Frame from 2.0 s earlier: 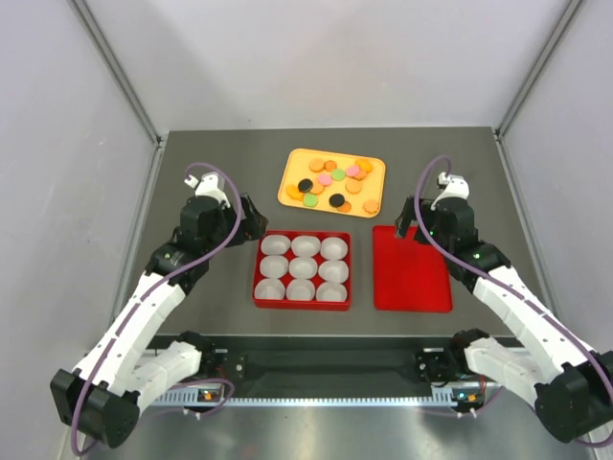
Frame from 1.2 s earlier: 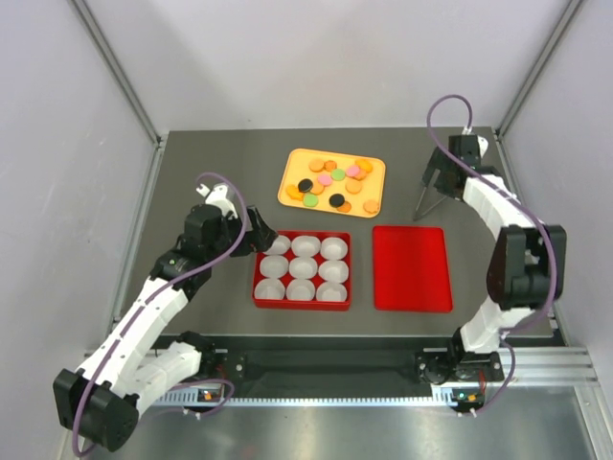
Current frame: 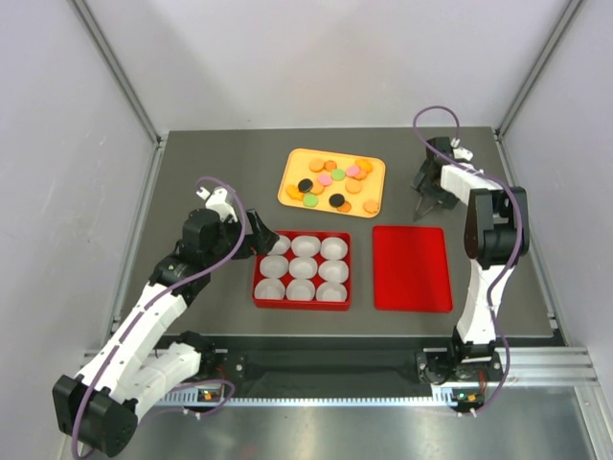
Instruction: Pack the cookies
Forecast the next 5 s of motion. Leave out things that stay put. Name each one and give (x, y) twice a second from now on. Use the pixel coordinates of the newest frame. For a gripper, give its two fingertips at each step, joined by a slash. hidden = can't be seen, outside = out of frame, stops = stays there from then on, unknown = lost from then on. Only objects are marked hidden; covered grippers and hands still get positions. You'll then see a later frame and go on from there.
metal tongs: (432, 196) (430, 195) (434, 171) (395, 182) (374, 200) (378, 214) (379, 218) stops
robot's right gripper: (420, 193)/(444, 206) (424, 192)/(438, 199) (420, 173)/(436, 179) (392, 190)/(408, 192) (369, 204)/(384, 202) (374, 219)/(388, 217) (375, 225)/(388, 223) (376, 224)/(389, 222) (377, 224)/(391, 222) (378, 227)/(389, 226) (378, 228)/(387, 227)

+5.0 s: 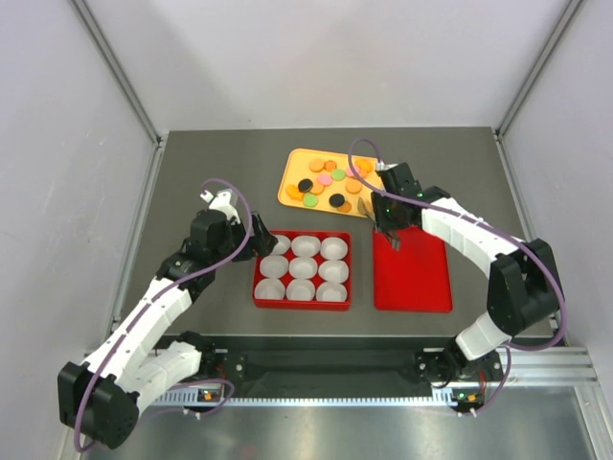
metal tongs: (380, 223) (376, 209) (356, 216) (327, 235) (299, 255) (299, 250) (314, 233) (348, 208) stops
round orange cookie: (369, 205) (362, 191) (339, 199) (309, 220) (278, 242) (277, 246) stops
robot's left gripper: (247, 244)/(276, 240) (246, 240)/(275, 236) (237, 226)/(268, 220) (212, 222)/(246, 213) (206, 224)/(240, 215) (208, 226)/(242, 217) (209, 226)/(243, 218) (212, 230)/(245, 222) stops
robot's right gripper: (378, 228)/(387, 227) (373, 211)/(382, 210) (340, 224)/(348, 221) (302, 260)/(309, 256) (298, 261)/(306, 256) (297, 261)/(308, 254) (309, 238)/(321, 232) (345, 215)/(357, 212) (345, 213)/(358, 209) (345, 218)/(358, 214) (346, 217)/(355, 214)

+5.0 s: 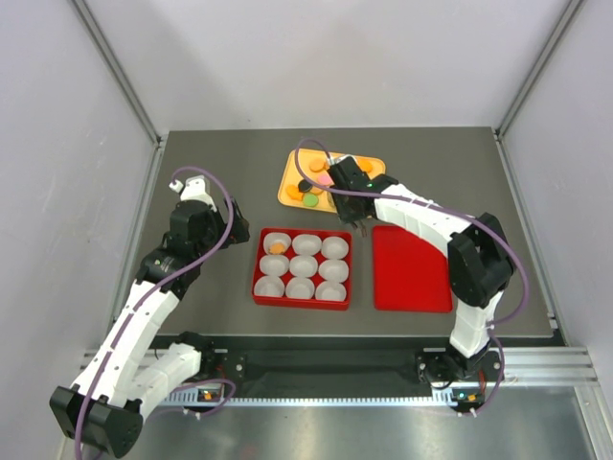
metal tongs: (347, 212) (349, 199) (341, 233) (333, 253) (327, 259) (327, 259) (327, 259) (327, 259) (330, 244) (355, 214) (362, 199)
black sandwich cookie: (336, 200) (337, 184) (320, 213) (309, 235) (306, 242) (305, 244) (305, 246) (305, 247) stops
robot's right gripper: (346, 218)/(355, 215) (348, 205)/(357, 202) (346, 226)/(355, 222) (333, 260)/(341, 255) (327, 263)/(335, 259) (326, 263)/(337, 258) (326, 263)/(337, 258) (326, 264)/(338, 258) (327, 257)/(339, 251) (359, 210)/(373, 207) (361, 208)/(376, 205)

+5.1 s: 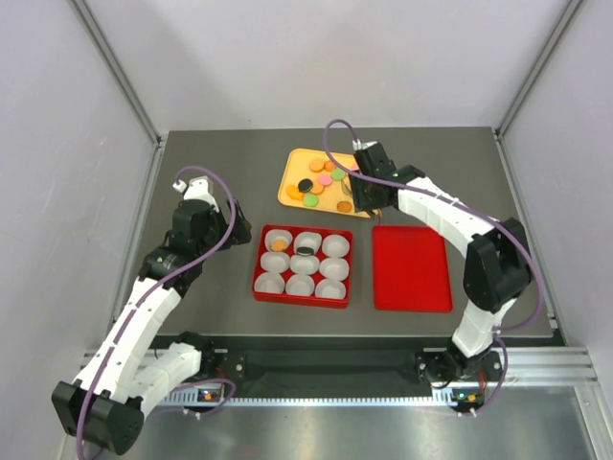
metal tongs: (361, 198) (362, 196) (364, 194) (364, 202) (361, 227) (357, 251) (355, 261) (355, 262) (355, 262) (352, 222) (366, 190)
round orange cookie: (353, 186) (353, 186) (355, 182) (354, 188) (346, 210) (337, 232) (335, 242) (335, 244) stops
robot's right gripper: (360, 206)/(375, 203) (361, 205)/(374, 202) (363, 204)/(373, 202) (370, 196)/(379, 195) (367, 225)/(376, 223) (353, 261)/(362, 257) (356, 266)/(365, 262) (354, 267)/(367, 262) (354, 268)/(367, 262) (350, 220)/(364, 215) (364, 194)/(378, 191)

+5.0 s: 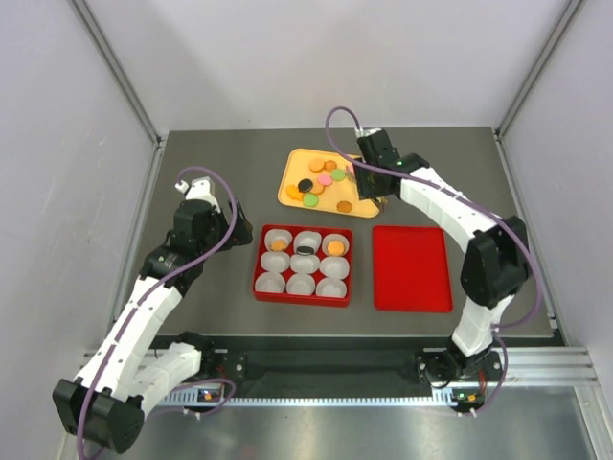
metal tongs: (367, 187) (365, 186) (364, 186) (371, 191) (359, 210) (314, 244) (309, 254) (304, 264) (318, 246) (359, 191) (370, 176)
round orange cookie: hidden hidden hidden hidden (342, 192) (285, 224) (281, 237) (276, 250) (274, 257) stops
robot's right gripper: (365, 193)/(378, 191) (365, 195)/(378, 192) (364, 193)/(375, 191) (372, 197)/(381, 196) (375, 206)/(384, 204) (316, 250)/(325, 244) (302, 277)/(310, 270) (301, 276)/(311, 268) (303, 272)/(314, 264) (361, 193)/(374, 190) (369, 189)/(380, 187)

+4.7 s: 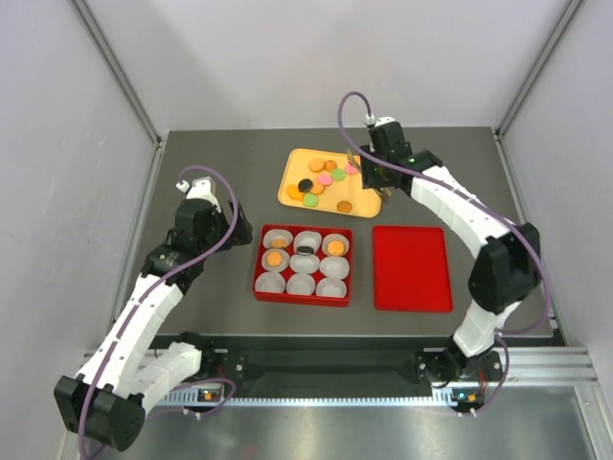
metal tongs: (370, 175) (371, 177) (371, 178) (372, 180) (375, 180) (378, 178) (377, 178) (378, 182) (378, 182) (379, 186) (384, 188)
robot's right gripper: (367, 181)/(379, 179) (367, 187)/(379, 185) (365, 185)/(376, 184) (370, 185)/(381, 183) (372, 186)/(383, 185) (376, 183)/(388, 182) (375, 184)/(386, 183) (376, 188)/(388, 187) (376, 189)/(389, 188) (378, 191)/(387, 190) (383, 195)/(392, 194)

